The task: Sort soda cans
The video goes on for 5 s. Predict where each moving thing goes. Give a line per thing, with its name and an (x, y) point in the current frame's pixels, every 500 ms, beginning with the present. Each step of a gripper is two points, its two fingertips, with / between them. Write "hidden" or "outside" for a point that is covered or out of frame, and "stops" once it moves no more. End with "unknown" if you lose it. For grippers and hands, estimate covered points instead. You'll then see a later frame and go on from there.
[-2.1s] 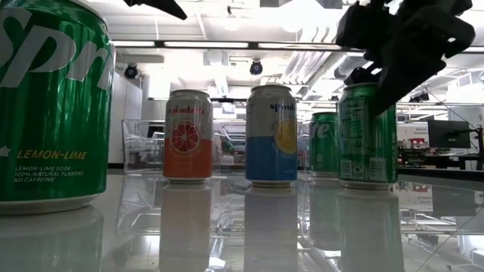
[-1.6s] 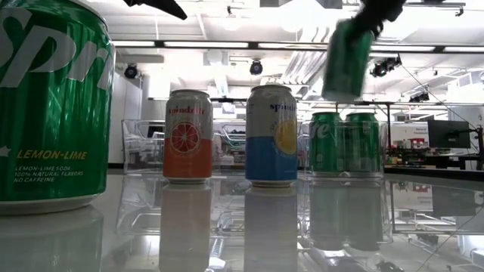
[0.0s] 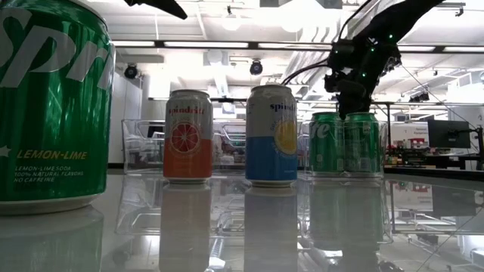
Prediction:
green Sprite can: (50, 104) (50, 104) (50, 104) (50, 104) (50, 104) (50, 104) (50, 104) (50, 104) (50, 104) (51, 103) (114, 62)
robot's left gripper: (187, 4)/outside (187, 4)/outside (187, 4)/outside (187, 4)/outside (187, 6)/outside outside outside outside (124, 15)/outside (110, 72)/(8, 17) (104, 35)/outside
robot's right gripper: (336, 131)/(341, 135) (342, 135)/(347, 139) (340, 130)/(345, 136) (340, 113)/(346, 118) (352, 15)/(353, 41) (358, 4)/(362, 32) (336, 9)/(340, 36) (331, 14)/(335, 41) (331, 13)/(336, 41) (331, 14)/(337, 42) outside/(346, 32)

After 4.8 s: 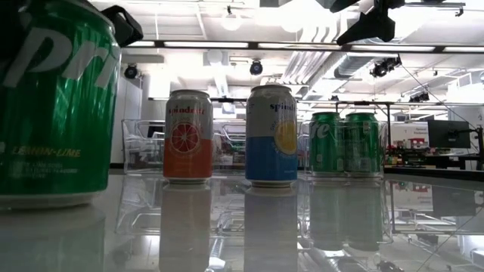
green Sprite can: (53, 101) (206, 3) (291, 17) (300, 60) (308, 103) (315, 137) (316, 137) (317, 137) (319, 137) (319, 142) (319, 146)
robot's left gripper: (101, 73)/(19, 31) outside (282, 6)/outside (292, 73)/(302, 66) (306, 94)/(312, 91) (307, 114)/(312, 112) (308, 115)/(313, 112) (308, 115)/(313, 112) (310, 116)/(315, 112) (313, 112)/(320, 107) (319, 101)/(327, 93)
robot's right gripper: (331, 13)/(337, 42) outside/(370, 20) (387, 28)/(400, 52) (385, 32)/(404, 56) (378, 40)/(401, 62) (376, 43)/(400, 64) (375, 44)/(399, 64) stops

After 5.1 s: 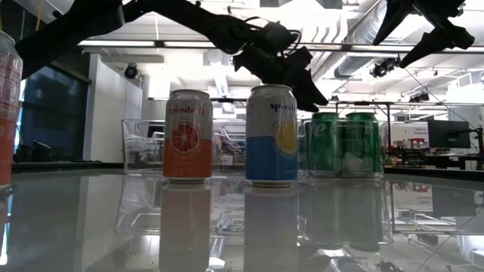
orange and white Spindrift grapefruit can: (3, 111) (3, 111) (3, 111) (3, 111) (3, 111) (3, 111) (3, 111) (3, 111) (3, 111) (3, 111) (69, 146)
robot's left gripper: (318, 100)/(326, 92) (312, 102)/(320, 91) (312, 82)/(320, 68) (308, 58)/(319, 41) (311, 29)/(331, 5) (230, 28)/outside outside outside outside outside outside
robot's right gripper: (374, 47)/(398, 66) (377, 49)/(401, 68) (378, 51)/(402, 68) (373, 44)/(394, 62) (384, 11)/(393, 38) (394, 9)/(392, 36) outside/(376, 14) outside/(374, 14) outside/(374, 14) outside outside

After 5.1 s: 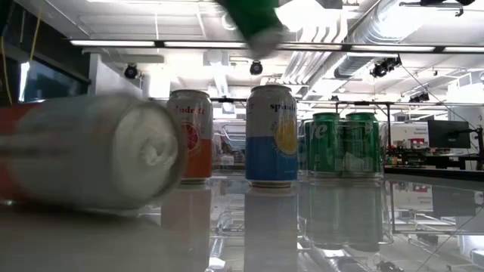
green Sprite can: (252, 14) (340, 38) (357, 110) (362, 131) (366, 135) (371, 134) (369, 133) (367, 132) (318, 34) (319, 92) (324, 123)
orange and white Spindrift grapefruit can: (82, 153) (115, 155) (154, 157) (180, 158) (194, 159) stops
robot's left gripper: outside (318, 24)/outside (337, 86)/(368, 66) (344, 103)/(378, 84) (341, 83)/(376, 55) (258, 1)/outside outside outside outside outside outside
robot's right gripper: outside/(420, 3) outside/(423, 8) outside/(424, 8) outside/(424, 9) (419, 4)/(416, 31) (395, 28)/(359, 57) (374, 100)/(340, 114) (359, 106)/(336, 121) (312, 12)/(311, 27) (308, 82)/(317, 89) (316, 119)/(327, 125)

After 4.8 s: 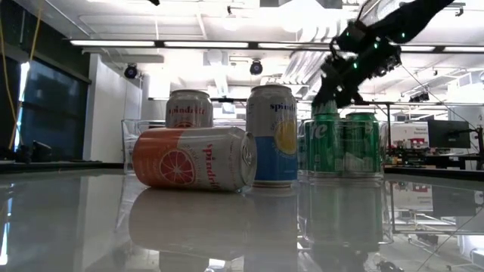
orange and white Spindrift grapefruit can: (194, 159) (194, 159) (194, 159) (194, 159) (194, 159) (194, 159) (194, 159) (189, 159) (184, 159) (176, 158) (161, 158)
robot's left gripper: outside outside outside (172, 0)/outside outside outside (225, 49)/(213, 15) (238, 115)/(221, 110) (219, 143)/(203, 149) (210, 134)/(192, 139) (210, 126)/(189, 125)
robot's right gripper: (312, 105)/(322, 112) (321, 131)/(332, 136) (321, 130)/(335, 136) (317, 87)/(332, 95) (304, 32)/(317, 53) outside/(346, 44) outside/(369, 29) outside/(381, 23) outside/(381, 22) outside/(385, 15) outside/(387, 13)

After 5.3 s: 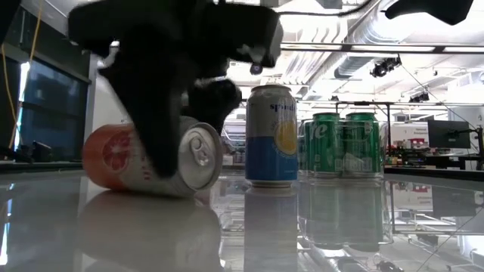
orange and white Spindrift grapefruit can: (152, 157) (143, 153) (239, 92) (361, 17) (399, 70) (416, 113) (434, 125) (445, 124) (452, 123) (417, 85) (382, 46)
robot's left gripper: (205, 157)/(166, 155) (194, 166)/(153, 177) (231, 89)/(246, 81) outside (419, 57)/(482, 14) (416, 90)/(482, 68) (448, 81)/outside (455, 79)/outside (461, 44)/outside (324, 29)/outside outside
robot's right gripper: outside/(388, 12) outside/(398, 5) outside/(400, 1) outside outside/(421, 21) (441, 2)/(436, 59) outside/(448, 59) outside/(447, 54) outside/(444, 53) (476, 52)/(409, 81) (461, 98)/(410, 113)

